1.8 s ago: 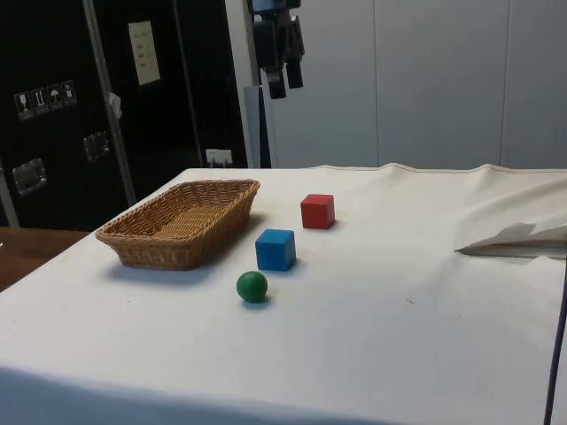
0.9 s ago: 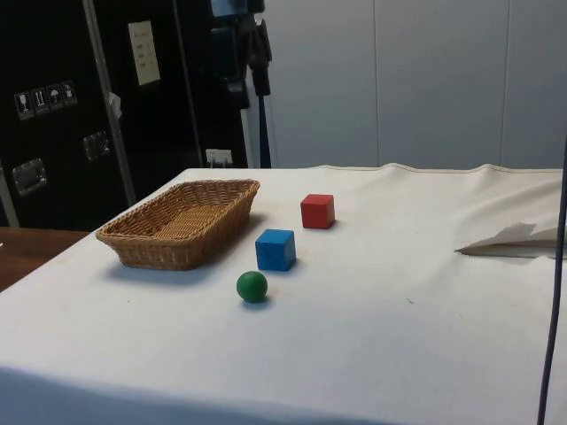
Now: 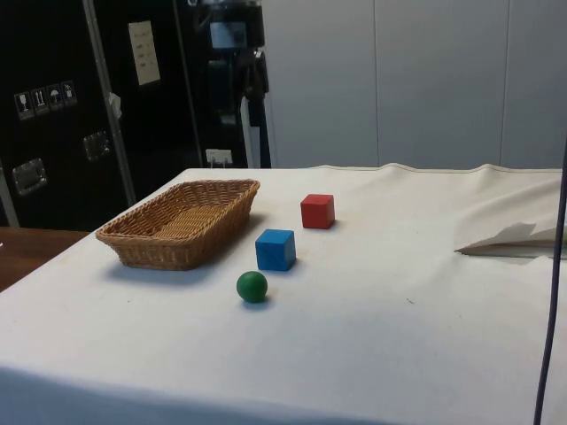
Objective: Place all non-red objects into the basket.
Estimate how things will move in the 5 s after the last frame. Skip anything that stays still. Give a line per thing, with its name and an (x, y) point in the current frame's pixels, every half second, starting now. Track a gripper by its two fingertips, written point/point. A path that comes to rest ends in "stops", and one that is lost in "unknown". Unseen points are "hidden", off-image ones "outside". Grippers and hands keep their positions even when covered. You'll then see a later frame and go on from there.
blue cube: (276, 250) (276, 250) (276, 250) (276, 250) (276, 250) (276, 250) (276, 250) (276, 250) (276, 250) (274, 243) (274, 226)
black robot gripper: (230, 140)/(258, 125) (236, 168)/(260, 150) (242, 195)/(263, 174) (248, 218)/(268, 195) (254, 233)/(273, 209) (258, 243)/(277, 218) (261, 252)/(279, 226) (263, 260)/(282, 233) (266, 265)/(283, 239) (267, 258)/(280, 235) (268, 240)/(280, 220)

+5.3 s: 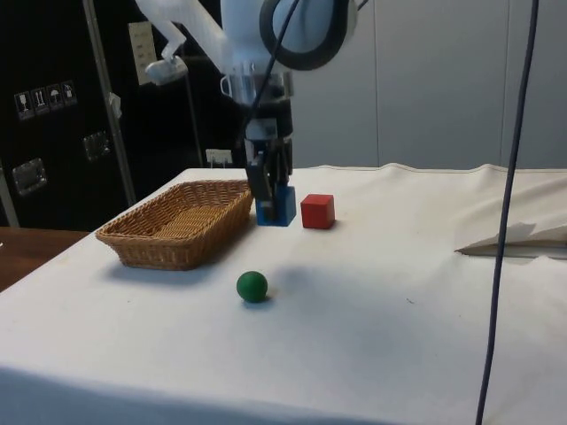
blue cube: (276, 205) (273, 174) (271, 153) (260, 148) (247, 148) (226, 154) (203, 162) (179, 170) (172, 188) (169, 208) (167, 216)
black robot gripper: (269, 220)/(282, 200) (267, 188)/(280, 171) (266, 166)/(278, 150) (255, 161)/(268, 146) (241, 161)/(254, 145) (219, 168)/(233, 151) (195, 175)/(209, 159) (171, 183)/(185, 167) (164, 201)/(179, 183) (162, 220)/(176, 201) (157, 225)/(175, 204)

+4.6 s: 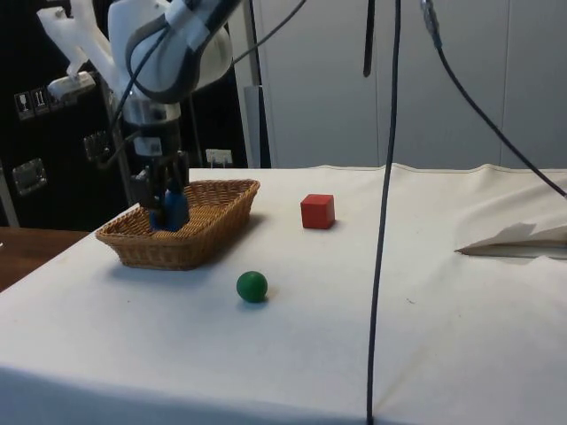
blue cube: (168, 212) (166, 217) (164, 222) stops
black robot gripper: (161, 224)/(175, 205) (155, 225)/(175, 204) (150, 225)/(175, 203) (143, 214)/(173, 192) (138, 189)/(169, 168) (135, 168)/(167, 149) (136, 147)/(169, 129) (145, 127)/(177, 112) (167, 112)/(196, 98) (179, 115)/(207, 100) (180, 147)/(211, 129)

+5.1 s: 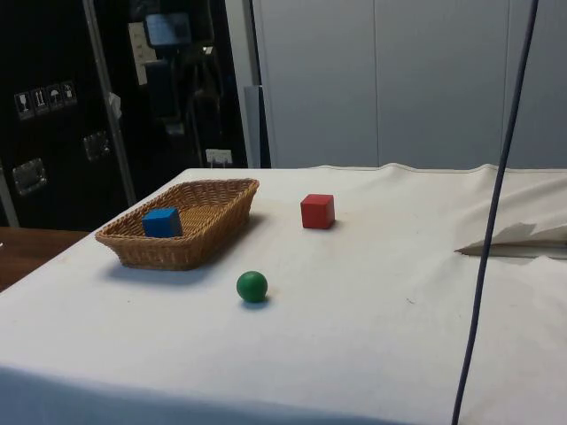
black robot gripper: (180, 155)/(211, 135) (194, 182)/(223, 160) (209, 209)/(236, 184) (217, 252)/(243, 223) (232, 277)/(258, 247) (237, 280)/(260, 251) (242, 283)/(263, 254) (245, 287)/(265, 258) (245, 296)/(264, 266) (246, 303)/(263, 274) (251, 302)/(260, 282)

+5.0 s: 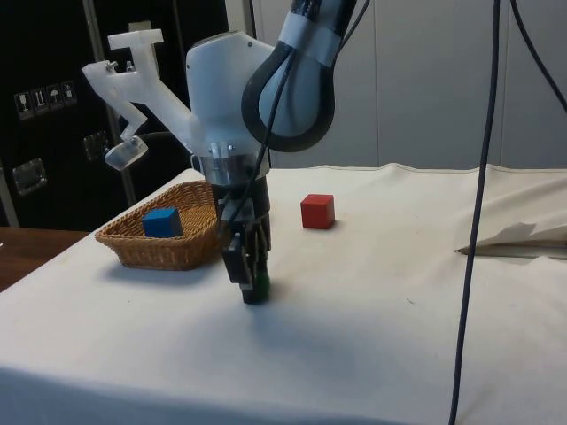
green ball: (255, 284) (256, 263) (256, 241) (250, 218) (241, 201) (228, 188) (215, 179) (199, 179) (201, 189) (202, 199) (204, 209)
black robot gripper: (251, 302)/(260, 282) (251, 281)/(261, 262) (252, 259)/(261, 241) (246, 236)/(256, 218) (235, 218)/(246, 201) (223, 203)/(233, 188) (209, 193)/(220, 179) (193, 193)/(205, 179) (195, 202)/(206, 188) (197, 212)/(208, 197) (198, 221)/(210, 206)

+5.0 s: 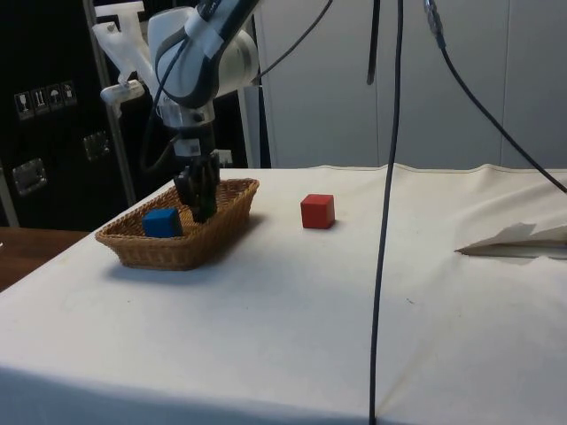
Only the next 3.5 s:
green ball: (204, 209) (206, 216) (214, 216) stops
black robot gripper: (198, 221)/(210, 206) (194, 220)/(214, 199) (183, 198)/(206, 180) (169, 176)/(193, 160) (167, 147)/(191, 134) (171, 110)/(193, 100) (177, 85)/(198, 77) (180, 79)/(202, 72)

